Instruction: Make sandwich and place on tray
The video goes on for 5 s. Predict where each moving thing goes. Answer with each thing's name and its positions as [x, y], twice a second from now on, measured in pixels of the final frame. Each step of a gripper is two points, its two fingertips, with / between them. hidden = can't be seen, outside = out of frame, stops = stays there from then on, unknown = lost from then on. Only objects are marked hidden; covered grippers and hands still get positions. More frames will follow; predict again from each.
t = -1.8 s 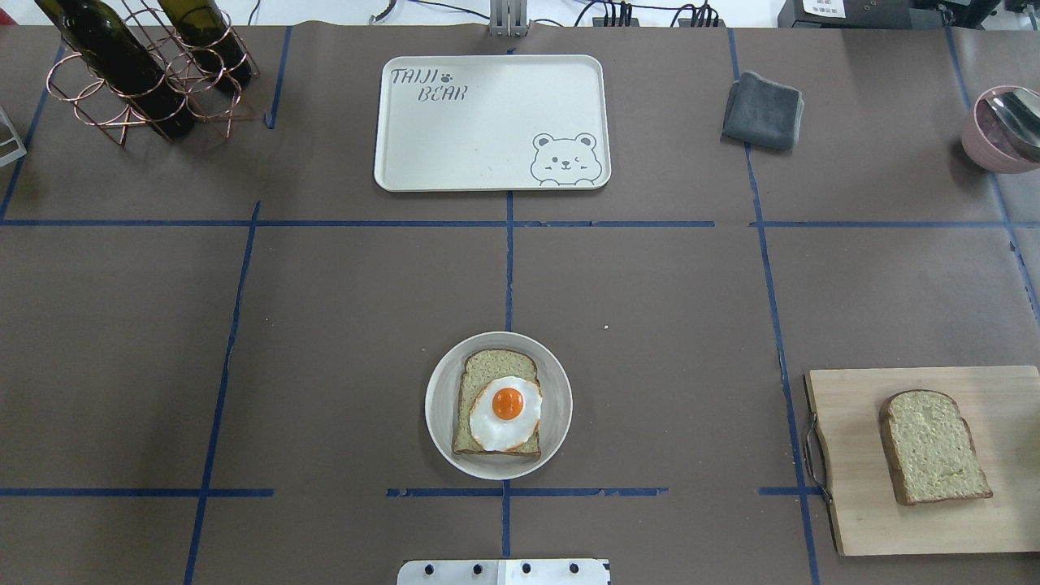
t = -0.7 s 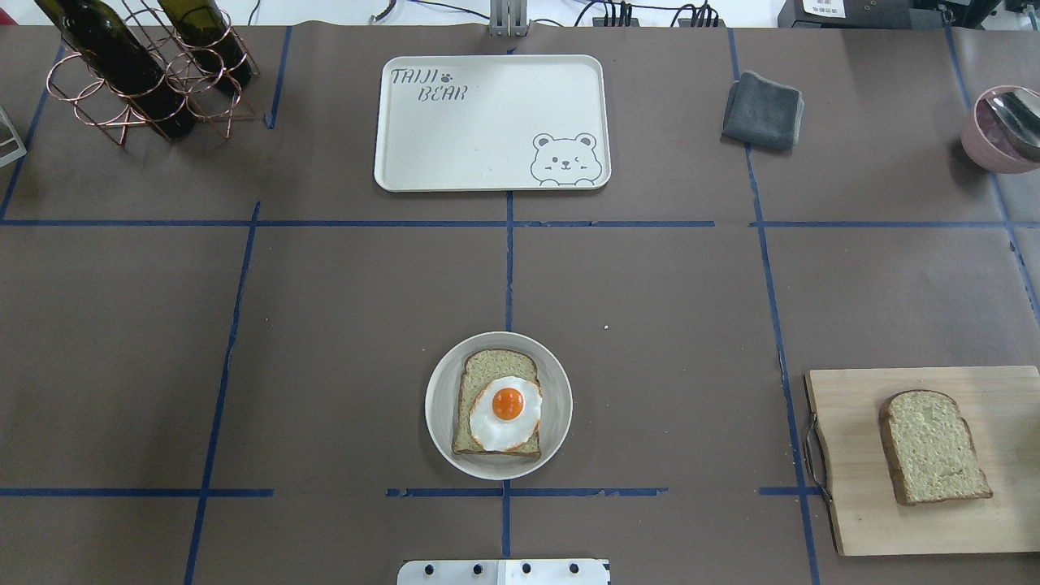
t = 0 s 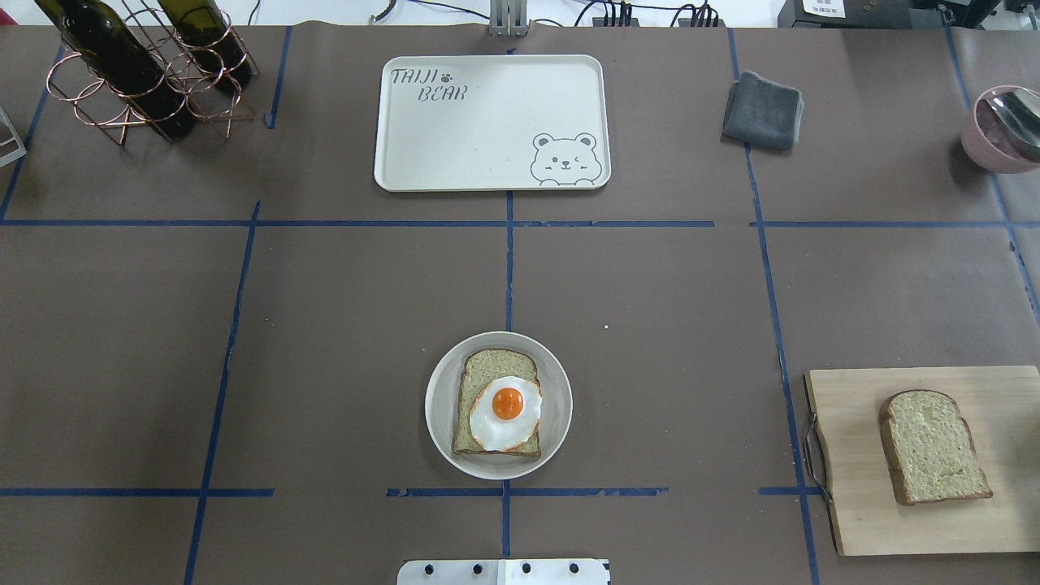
robot's right gripper: outside [1027, 326]/outside [1005, 380]/outside [1012, 418]/outside [981, 417]/[1016, 414] [962, 422]/[994, 417] [966, 434]/[993, 429] [975, 439]/[1000, 435] [970, 441]/[995, 436] [969, 442]/[986, 438] [977, 443]/[978, 443]

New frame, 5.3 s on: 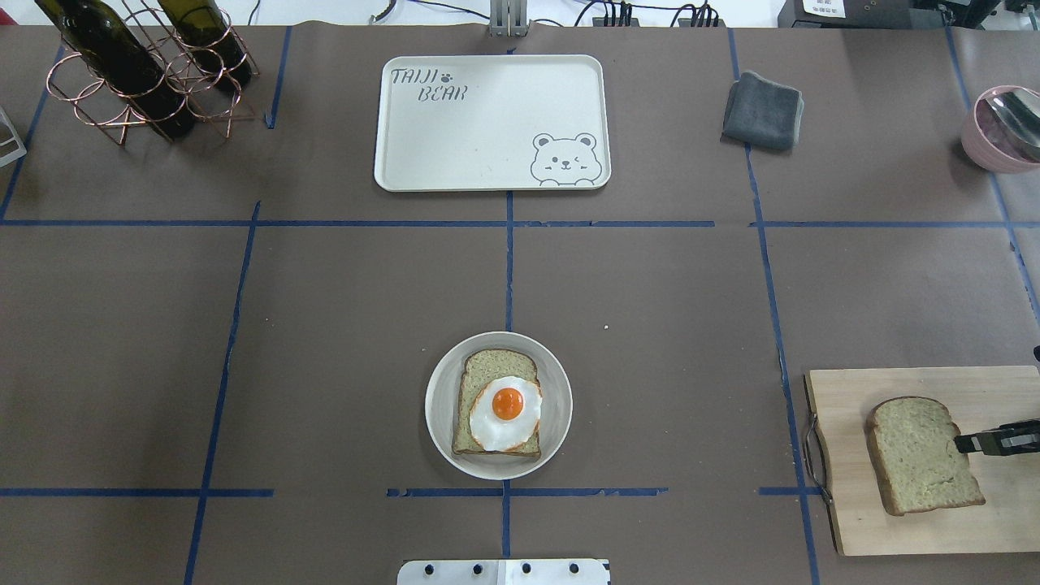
plain bread slice: [923, 457] [863, 438] [762, 398] [583, 356] [503, 384] [489, 405] [494, 405] stops
robot's left gripper: outside outside outside outside outside outside outside outside outside outside [17, 177]/[51, 207]
robot's right gripper: [973, 445]/[974, 445] [921, 434]/[922, 434] [789, 362]/[790, 363] [613, 347]/[614, 347] [532, 381]/[533, 381] [524, 402]/[526, 402] [533, 387]/[556, 390] [577, 343]/[635, 348] [705, 288]/[766, 284] [937, 280]/[995, 264] outside

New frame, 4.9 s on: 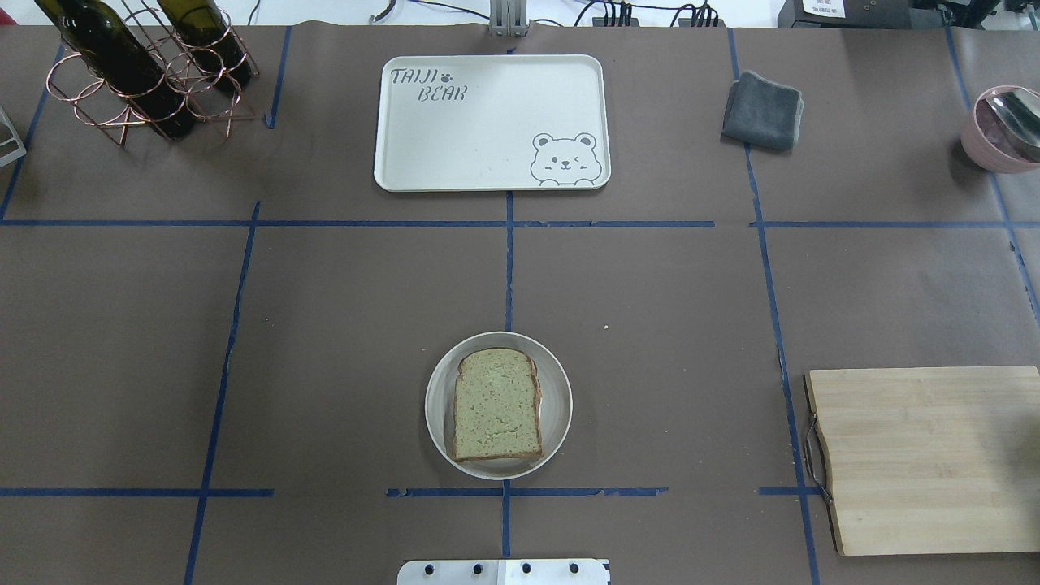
plain bread slice: [497, 406] [497, 406] [497, 406] [497, 406] [498, 406] [509, 406] [509, 408] [509, 388] [503, 320] [506, 237] [510, 155]
round white plate: [499, 405] [499, 405] [499, 405] [499, 405] [500, 405] [509, 406] [510, 408] [511, 387] [505, 319] [505, 237] [505, 154]
robot's left gripper: outside/[0, 182] [151, 247]/[192, 266] [298, 341]/[346, 339] [399, 379]/[431, 372] [429, 399]/[453, 395] [441, 410]/[447, 409] [445, 411]/[448, 410] [445, 394]/[448, 394] [444, 292]/[446, 292] [469, 176]/[471, 176] [465, 116]/[467, 115]

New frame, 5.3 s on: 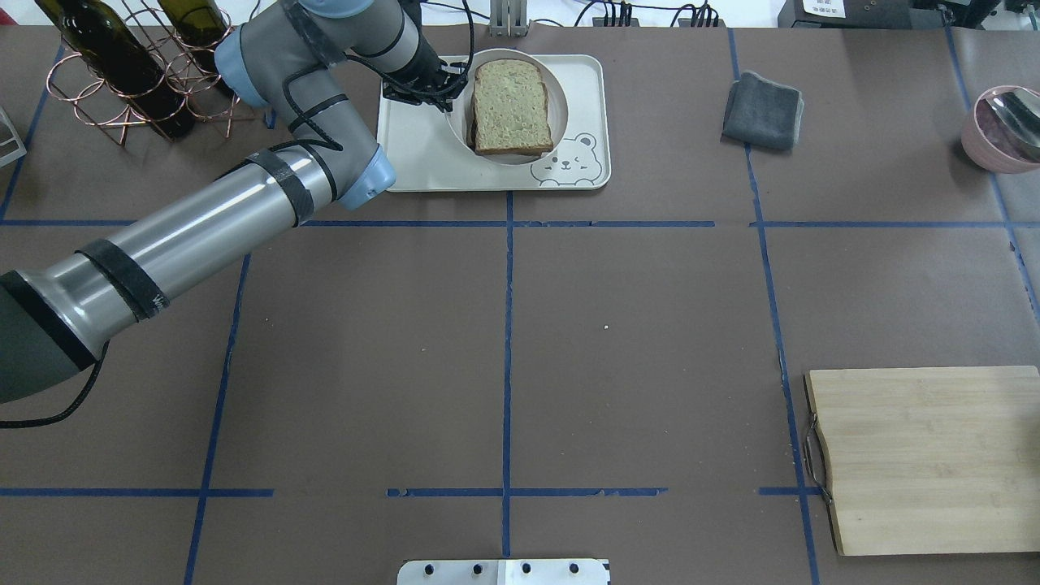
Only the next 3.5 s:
robot's left gripper: [452, 107]/[454, 107] [451, 108]/[462, 107] [410, 115]/[460, 111] [316, 162]/[374, 168] [104, 161]/[167, 180] outside outside outside

